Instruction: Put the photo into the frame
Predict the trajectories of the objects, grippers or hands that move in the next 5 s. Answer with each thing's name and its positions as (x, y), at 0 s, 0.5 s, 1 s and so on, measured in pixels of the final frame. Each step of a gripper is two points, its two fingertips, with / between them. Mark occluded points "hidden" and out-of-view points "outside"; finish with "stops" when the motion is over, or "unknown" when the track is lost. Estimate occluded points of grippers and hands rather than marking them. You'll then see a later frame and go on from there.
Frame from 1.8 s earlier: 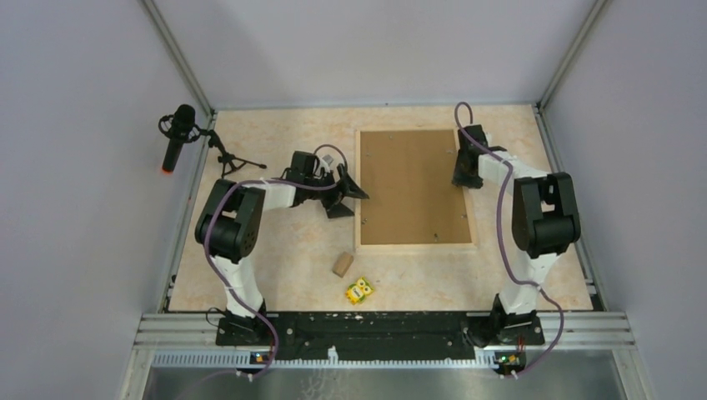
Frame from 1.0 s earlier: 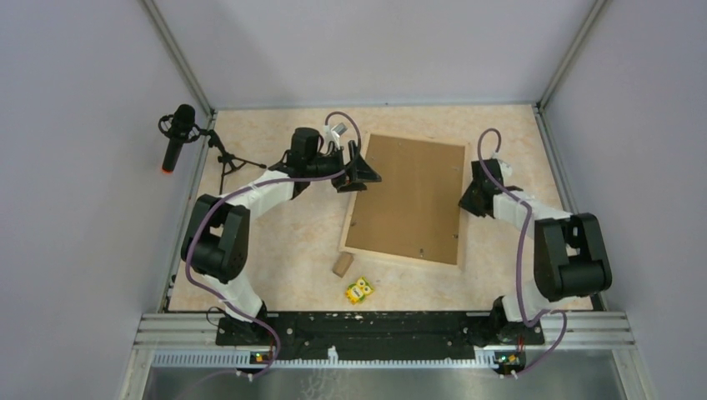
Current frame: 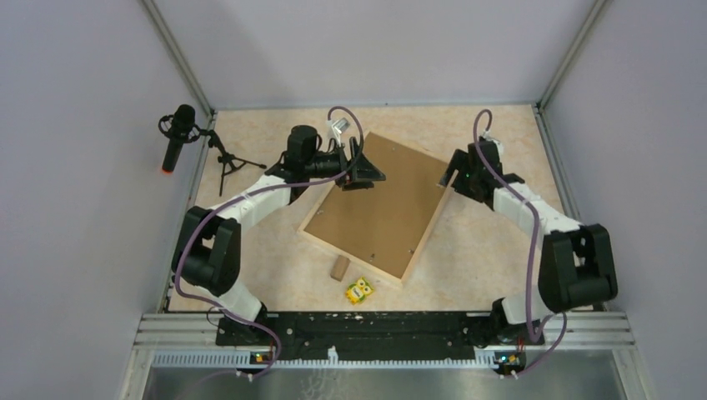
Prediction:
wooden picture frame: (382, 206) (382, 206) (382, 206) (382, 206) (382, 206) (382, 206) (382, 206) (382, 206) (383, 206) (391, 207) (413, 203)
robot's right gripper: (443, 180)/(465, 190) (439, 182)/(456, 196) (442, 183)/(457, 199) (438, 185)/(452, 198) (438, 186)/(450, 196) (442, 188)/(451, 195) (447, 189)/(453, 192) (449, 187)/(454, 189) (448, 191)/(459, 195) (459, 200)/(460, 200) (475, 222)/(475, 223)

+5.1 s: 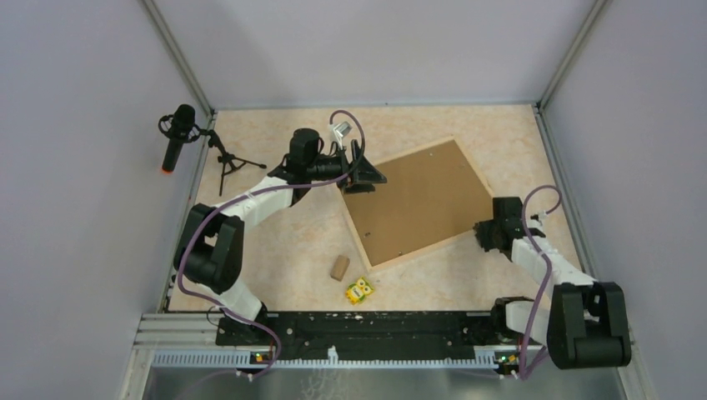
wooden picture frame: (420, 202) (421, 204) (421, 204) (414, 199) (403, 189) stops
small wooden block: (340, 267) (340, 267) (340, 267) (334, 269) (325, 271) stops
robot's right gripper: (477, 229)/(478, 234) (459, 211)/(483, 224) (470, 178)/(496, 187) (484, 194)/(487, 195) (473, 200)/(489, 209) (464, 174)/(480, 187) (456, 167)/(474, 179) (459, 171)/(472, 178) (463, 171)/(473, 175) (466, 170)/(472, 171) (467, 183)/(475, 184)

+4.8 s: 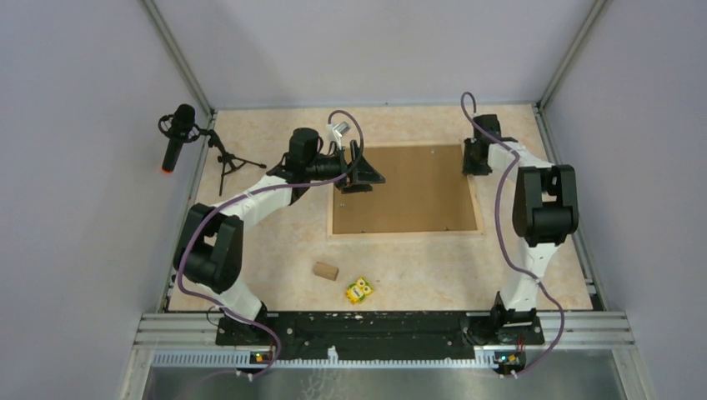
robot's left gripper: (373, 188)/(384, 180) (374, 190)/(386, 183) (375, 192)/(387, 185) (375, 192)/(388, 185) (350, 212)/(370, 197) (353, 222)/(368, 210) (353, 224)/(365, 215) stops
robot's right gripper: (467, 174)/(473, 174) (473, 195)/(474, 195) (459, 229)/(460, 230) (442, 220)/(468, 232) (451, 172)/(481, 179) (456, 181)/(479, 188) (456, 205)/(477, 214) (451, 197)/(474, 209) (452, 200)/(474, 208) (461, 200)/(470, 203) (455, 200)/(474, 205)

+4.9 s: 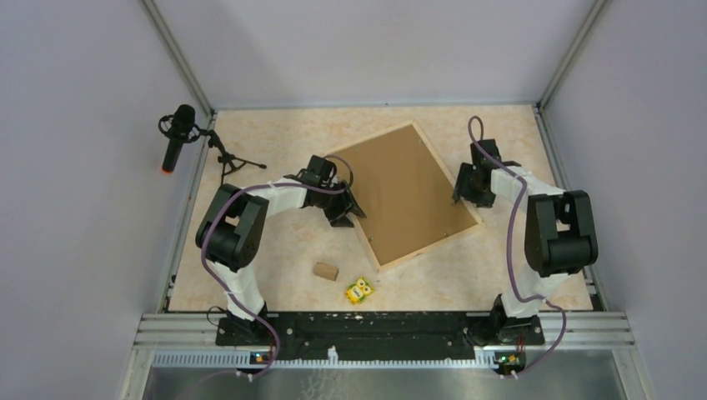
robot's left gripper: (355, 224)/(366, 216) (355, 224)/(366, 216) (355, 224)/(366, 216) (356, 224)/(367, 216) (357, 214)/(375, 202) (336, 197)/(357, 185) (339, 198)/(359, 185) (346, 201)/(366, 189) (348, 201)/(369, 190) (354, 217)/(376, 205) (355, 237)/(376, 220)
robot's right gripper: (456, 200)/(475, 205) (457, 204)/(474, 208) (465, 205)/(473, 206) (468, 208)/(474, 209) (472, 217)/(477, 220) (446, 226)/(458, 236) (431, 194)/(451, 198) (449, 194)/(450, 194) (454, 203)/(454, 204) (455, 206)/(459, 211) (449, 200)/(464, 207)

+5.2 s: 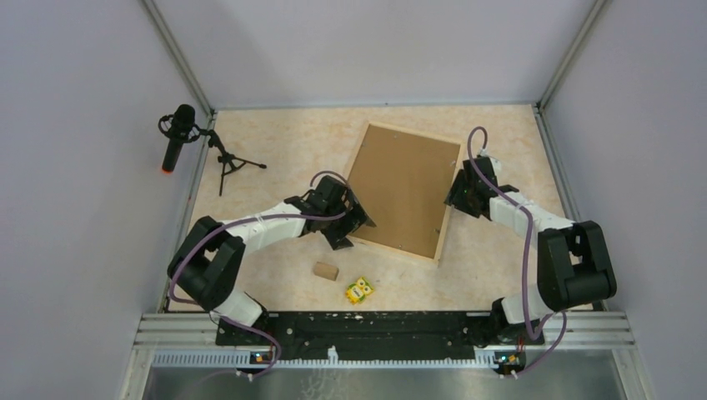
wooden picture frame: (398, 190) (404, 189) (414, 189) (416, 192) (416, 192) (416, 192) (416, 192) (416, 192) (415, 197) stops
robot's left gripper: (353, 243)/(374, 225) (348, 241)/(359, 231) (349, 220)/(352, 218) (349, 220)/(352, 218) (350, 220)/(352, 218) (350, 220)/(352, 218) (350, 220)/(352, 218) (350, 220)/(352, 218) (347, 220)/(349, 218) (340, 215)/(347, 209) (337, 202)/(352, 191)
robot's right gripper: (449, 201)/(463, 208) (448, 201)/(473, 211) (465, 172)/(487, 185) (484, 187)/(501, 201) (482, 188)/(499, 201) (486, 190)/(493, 196) (483, 190)/(492, 196) (486, 192)/(487, 194) (487, 202)/(488, 203) (477, 217)/(479, 218) (461, 220)/(476, 228)

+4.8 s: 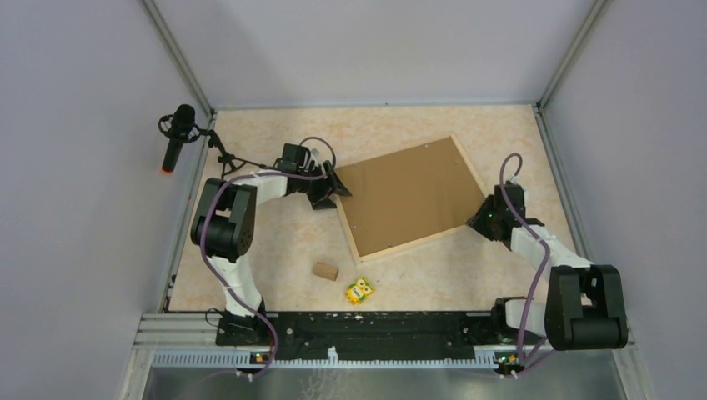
robot's left gripper: (338, 205)/(351, 194) (331, 200)/(347, 186) (337, 210)/(356, 194) (337, 211)/(356, 195) (338, 212)/(357, 197) (341, 213)/(358, 197) (341, 213)/(359, 197) (341, 213)/(359, 197) (341, 213)/(359, 197) (341, 212)/(360, 196) (328, 184)/(351, 173)
robot's right gripper: (469, 222)/(476, 227) (468, 182)/(496, 196) (474, 188)/(498, 203) (471, 211)/(496, 227) (470, 179)/(494, 193) (466, 180)/(487, 192) (467, 177)/(486, 187) (471, 178)/(484, 184) (476, 178)/(484, 181) (478, 179)/(497, 185) (474, 213)/(501, 228)

